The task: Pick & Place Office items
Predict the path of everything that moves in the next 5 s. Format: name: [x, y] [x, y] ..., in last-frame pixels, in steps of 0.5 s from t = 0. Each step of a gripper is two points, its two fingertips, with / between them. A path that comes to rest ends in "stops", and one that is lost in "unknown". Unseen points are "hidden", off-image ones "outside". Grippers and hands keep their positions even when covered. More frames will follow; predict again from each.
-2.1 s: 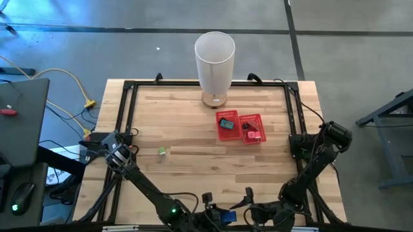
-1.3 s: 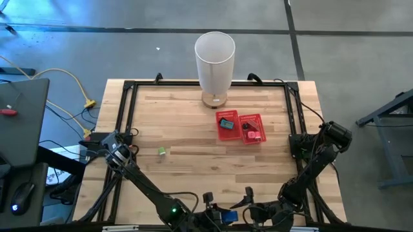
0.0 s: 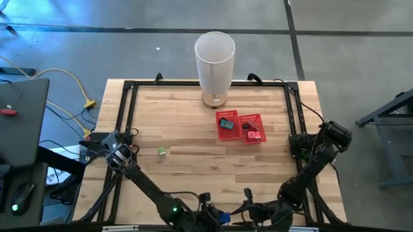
blue rectangular block: [223, 218] [224, 218] [226, 218] [226, 218] [226, 218] [226, 217] [226, 218] [229, 210] [230, 184] [231, 148] hidden
robot's left gripper: [224, 213]/[225, 222] [224, 212]/[226, 220] [228, 213]/[229, 222] [228, 213]/[229, 222] [228, 213]/[229, 222] [228, 214]/[229, 223] [228, 212]/[229, 223] [226, 216]/[226, 228] [211, 212]/[211, 222] [202, 219]/[200, 230] [193, 211]/[192, 221]
robot's right gripper: [233, 224]/[231, 216] [233, 226]/[231, 214] [231, 225]/[228, 208] [231, 225]/[228, 212] [231, 223]/[229, 215] [231, 223]/[229, 215] [232, 223]/[230, 215] [233, 219]/[232, 211] [234, 192]/[235, 185] [232, 156]/[235, 151] [231, 129]/[235, 125]

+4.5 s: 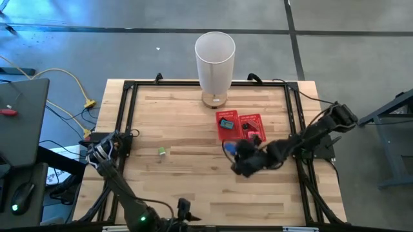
blue rectangular block: [231, 148] hidden hidden hidden hidden [223, 133] stops
robot's left gripper: [202, 219]/[200, 230] [193, 211]/[192, 221] [189, 196]/[189, 206] [183, 193]/[182, 202] [182, 194]/[181, 203] [179, 185]/[178, 194] [172, 175]/[167, 183] [162, 154]/[158, 162] [158, 143]/[154, 150] [167, 141]/[163, 148] [164, 146]/[159, 152]
robot's right gripper: [232, 156]/[235, 151] [231, 129]/[235, 125] [228, 125]/[231, 121] [224, 125]/[229, 121] [222, 128]/[228, 120] [224, 134]/[230, 126] [229, 161]/[234, 151] [233, 171]/[236, 160] [231, 169]/[236, 158] [231, 169]/[236, 158] [230, 172]/[234, 160]

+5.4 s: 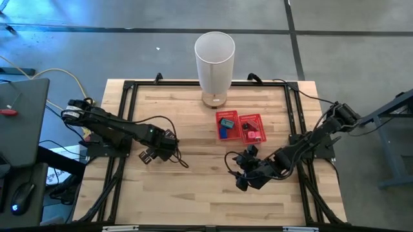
green and white eraser: hidden hidden hidden hidden [194, 191] [194, 199] [201, 201] [204, 200] [206, 196] [210, 191] [212, 186]
robot's left gripper: [164, 147]/[159, 152] [166, 148]/[161, 154] [166, 151]/[162, 156] [169, 152]/[166, 156] [197, 171]/[193, 177] [200, 197]/[196, 203] [208, 201]/[204, 207] [209, 199]/[205, 206] [211, 196]/[207, 202] [215, 189]/[211, 196] [217, 184]/[214, 192]
robot's right gripper: [229, 171]/[233, 160] [226, 170]/[230, 159] [224, 168]/[228, 157] [223, 169]/[227, 158] [217, 178]/[220, 167] [207, 193]/[206, 179] [207, 197]/[205, 183] [211, 206]/[206, 192] [209, 203]/[204, 188] [208, 199]/[205, 184] [207, 191]/[206, 177]

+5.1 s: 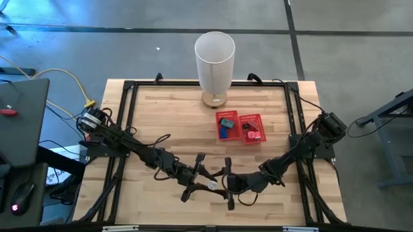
green and white eraser: [212, 185] [213, 183] [214, 182] [216, 181] [238, 156] hidden hidden hidden hidden hidden [249, 133]
robot's left gripper: [217, 184]/[214, 191] [218, 180]/[216, 188] [219, 176]/[216, 187] [220, 174]/[216, 188] [220, 174]/[216, 188] [220, 170]/[217, 183] [219, 170]/[217, 182] [218, 171]/[216, 183] [218, 170]/[216, 182] [219, 171]/[216, 183] [214, 171]/[210, 183]
robot's right gripper: [207, 189]/[206, 177] [207, 187]/[207, 180] [208, 186]/[208, 179] [210, 185]/[210, 178] [231, 165]/[234, 160] [256, 138]/[260, 135] [254, 128]/[258, 126] [254, 133]/[258, 130] [253, 134]/[260, 128] [258, 136]/[265, 128] [268, 146]/[271, 140]

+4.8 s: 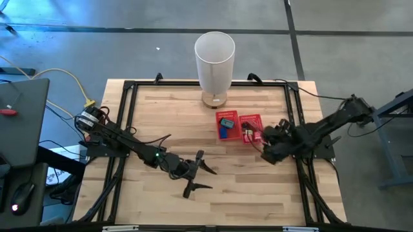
robot's left gripper: [218, 175]/[214, 187] [208, 166]/[206, 173] [205, 155]/[205, 155] [190, 133]/[190, 133] [178, 132]/[178, 132] [173, 133]/[173, 133] [165, 131]/[165, 131] [165, 129]/[165, 129] [164, 124]/[164, 124] stops
robot's right gripper: [262, 141]/[268, 132] [272, 146]/[272, 146] [276, 143]/[276, 143] [275, 146]/[275, 146] [268, 158]/[268, 158] [263, 159]/[263, 159] [260, 156]/[260, 156] stops

